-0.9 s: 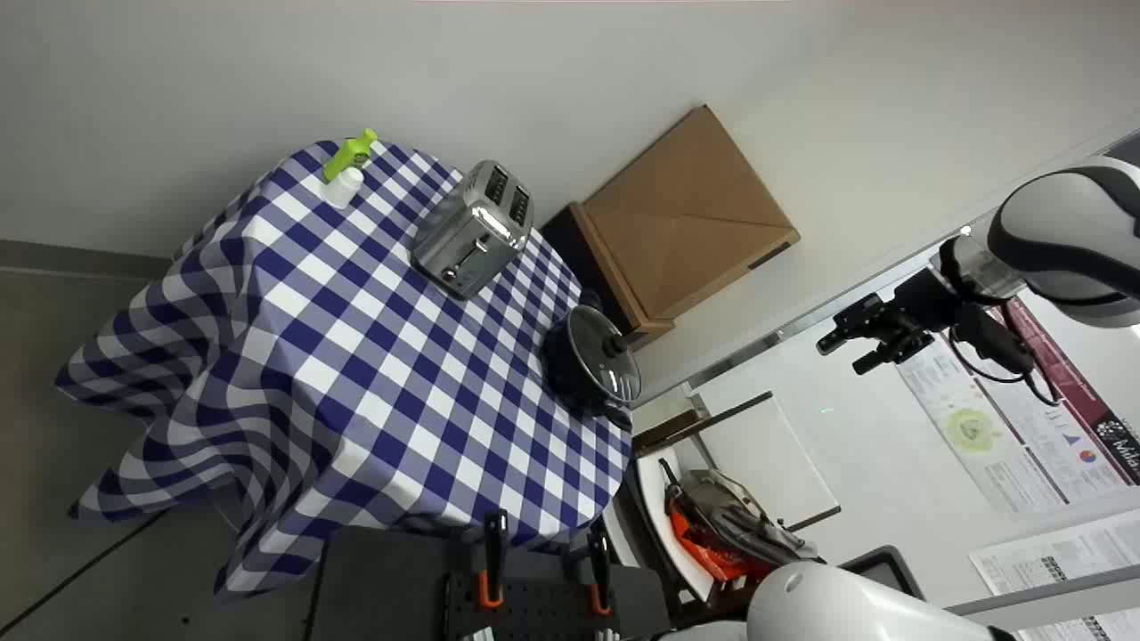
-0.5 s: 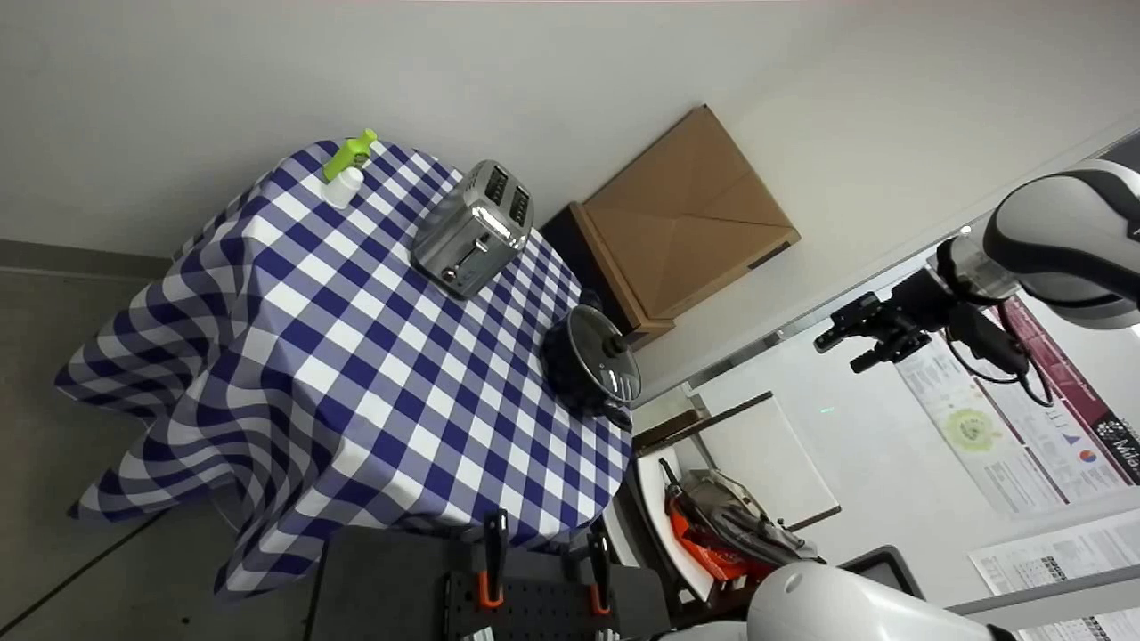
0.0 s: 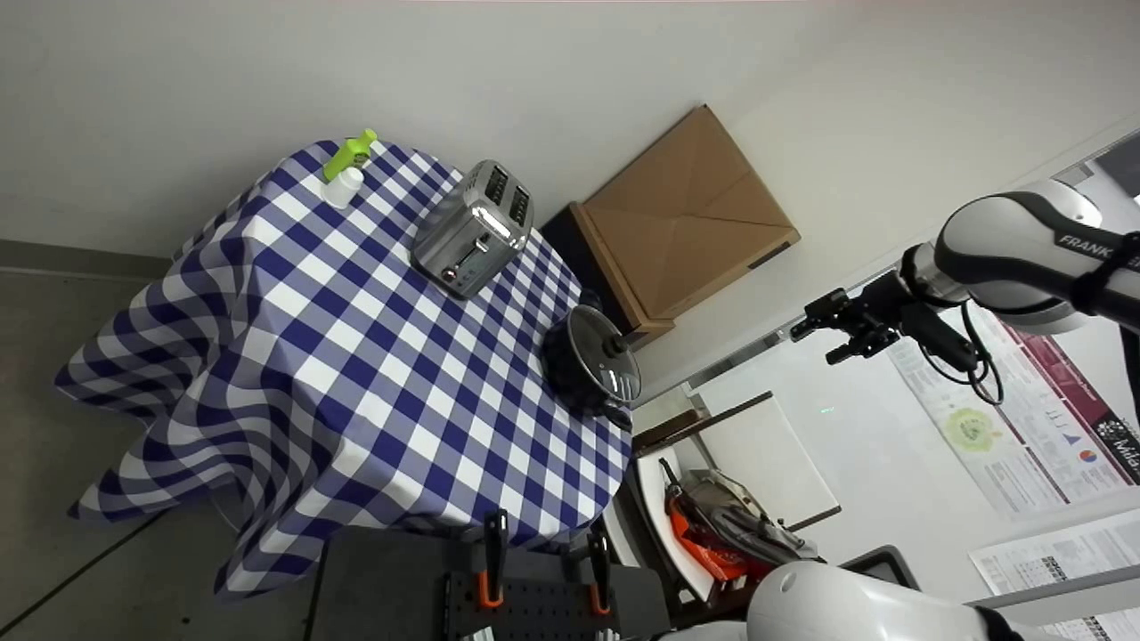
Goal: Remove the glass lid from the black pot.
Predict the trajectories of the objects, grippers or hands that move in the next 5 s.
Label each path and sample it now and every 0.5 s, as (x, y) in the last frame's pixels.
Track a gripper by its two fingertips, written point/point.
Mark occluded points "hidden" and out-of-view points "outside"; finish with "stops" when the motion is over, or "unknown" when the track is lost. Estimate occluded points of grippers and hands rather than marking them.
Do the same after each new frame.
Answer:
gripper: (829, 361)/(794, 340) (779, 361)/(746, 341) (746, 348)/(714, 330) (710, 340)/(679, 324) (680, 345)/(650, 330) (664, 349)/(634, 336) (652, 343)/(622, 330) (643, 348)/(613, 335) (635, 352)/(611, 342) (630, 352)/(614, 345) (647, 349)/(631, 342)

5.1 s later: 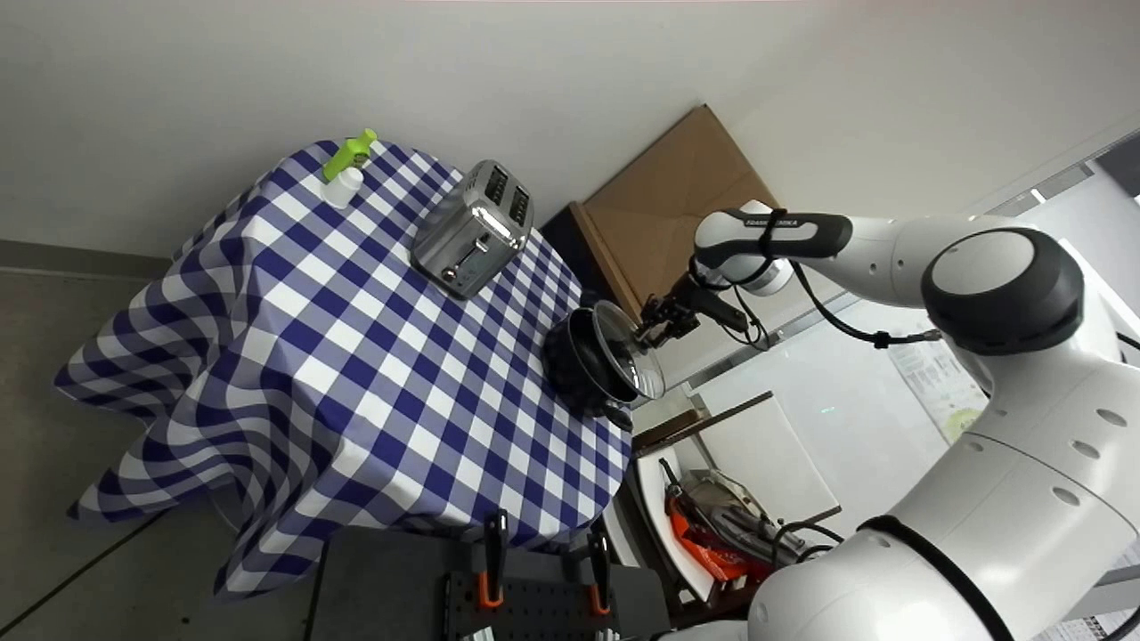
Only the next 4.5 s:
glass pot lid: (629, 351) (664, 347) (667, 346) (619, 351) (580, 375) (541, 399) (521, 413) (505, 426) stops
gripper: (654, 348)/(638, 341) (707, 344)/(691, 337) (708, 334)/(690, 330) (655, 338)/(635, 337) (608, 364)/(587, 366) (570, 385)/(550, 389) (548, 396)/(529, 402) (534, 412)/(515, 420) (555, 414)/(518, 419) (630, 419)/(593, 405)

